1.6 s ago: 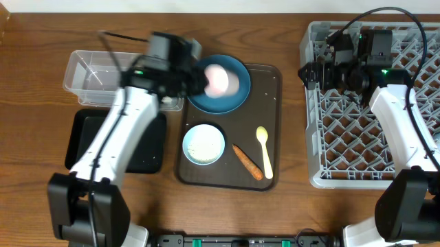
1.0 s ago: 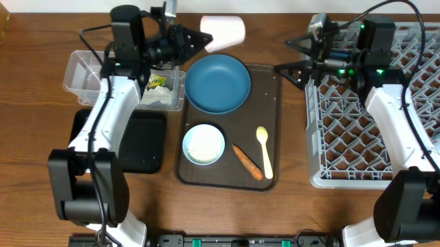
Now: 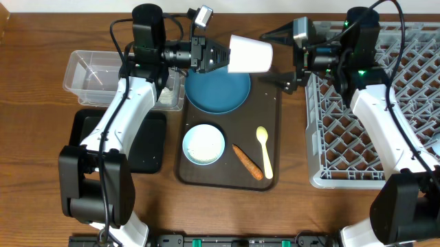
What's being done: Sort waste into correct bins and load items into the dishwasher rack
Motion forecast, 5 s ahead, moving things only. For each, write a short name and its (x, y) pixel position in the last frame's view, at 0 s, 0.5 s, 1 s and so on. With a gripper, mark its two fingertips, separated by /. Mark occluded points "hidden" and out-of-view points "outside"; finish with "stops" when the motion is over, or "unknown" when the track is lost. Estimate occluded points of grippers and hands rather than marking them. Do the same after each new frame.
pale pink cup: (250, 55) (249, 55) (249, 55) (248, 56) (254, 53) (296, 53) (376, 62) (427, 97) (431, 113) (427, 122) (423, 129)
robot's left gripper: (238, 57)/(238, 57) (238, 57)/(238, 57) (238, 57)/(238, 57) (238, 57)/(239, 56) (220, 64)/(224, 61) (189, 88)/(198, 86) (163, 89)/(175, 87) stops
robot's right gripper: (259, 78)/(260, 41) (255, 75)/(255, 41) (255, 71)/(255, 45) (255, 70)/(254, 47) (256, 60)/(263, 45) (299, 58)/(313, 54) (393, 63)/(416, 67) outside (435, 103)/outside (429, 108)/outside (422, 104)/outside

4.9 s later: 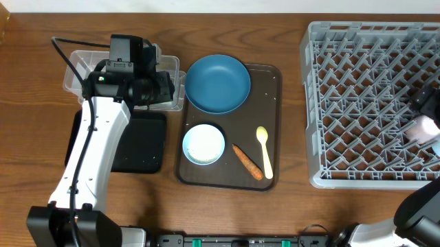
dark blue plate: (217, 84) (217, 84) (217, 84) (217, 84) (217, 84) (221, 86) (225, 90) (300, 56) (374, 31) (428, 43) (436, 56)
robot's right gripper: (422, 104)/outside (411, 93)/outside (336, 66)/(364, 67) (252, 64)/(280, 51) (239, 78)/(261, 73) (250, 83)/(257, 82) (254, 83)/(254, 83) (314, 33)/(314, 33) outside outside outside

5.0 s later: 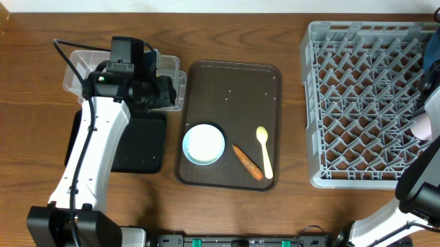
dark blue plate: (436, 56) hidden hidden hidden hidden (428, 65) stops
robot's left gripper: (160, 96)/(176, 94) (160, 94)/(176, 92) (160, 94)/(176, 92) (160, 94)/(176, 92) (160, 94)/(176, 92) (159, 95)/(177, 93) (159, 104)/(177, 101) (190, 122)/(208, 122) (216, 140)/(233, 142) (218, 143)/(232, 145) (222, 143)/(224, 144)
robot's right gripper: outside outside outside (432, 62)/outside (397, 53)/(433, 43) (316, 65)/(342, 52) (261, 85)/(283, 68) (261, 85)/(286, 69) (273, 80)/(301, 66) (281, 78)/(309, 67) (287, 77)/(315, 67)

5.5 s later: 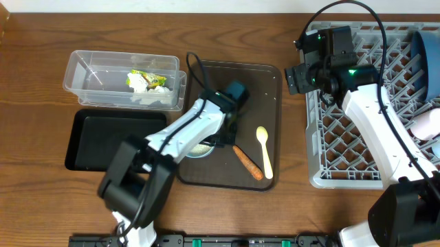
light blue bowl: (196, 138) (158, 125) (133, 118) (125, 118) (119, 117) stops
white rice: (197, 140) (159, 128) (134, 127) (124, 139) (118, 146) stops
robot's left gripper: (216, 141)/(216, 142) (178, 113)/(179, 113) (139, 106)/(139, 106) (120, 113)/(120, 113) (119, 110)/(119, 110) stops

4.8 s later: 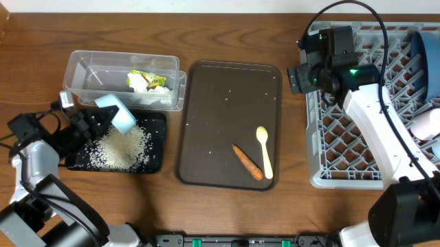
light blue bowl: (115, 114) (120, 115) (169, 95) (219, 81) (225, 96) (232, 111) (240, 105) (242, 104) (242, 105) (254, 90) (286, 53)
robot's left gripper: (116, 108)/(116, 107) (127, 107)/(127, 106) (186, 94)/(187, 94) (233, 90)/(234, 90) (239, 101)/(247, 104) (189, 105)/(203, 106) (152, 119)/(168, 116) stops
robot's right gripper: (290, 77)/(319, 68) (290, 77)/(319, 68) (297, 77)/(326, 71) (301, 80)/(331, 75) (299, 80)/(333, 75) (283, 71)/(316, 65) (256, 84)/(281, 77) (247, 99)/(264, 94) (254, 102)/(256, 102) (268, 86)/(268, 86) (367, 23)/(367, 23)

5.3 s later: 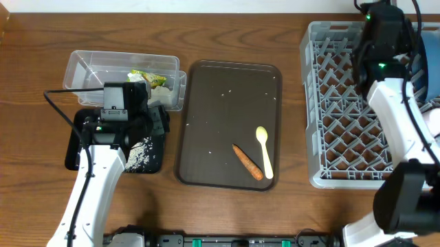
light blue bowl: hidden hidden (407, 65) (408, 66) (399, 66) (381, 74) (374, 79) stops
robot's right gripper: (410, 29)/(410, 29) (416, 46)/(416, 46) (411, 52)/(411, 52) (417, 50)/(417, 50) (402, 51)/(402, 51) (368, 74)/(382, 65) (344, 78)/(368, 68) (270, 98)/(289, 87) (250, 129)/(270, 123) (255, 136)/(275, 131) (250, 141)/(268, 136)

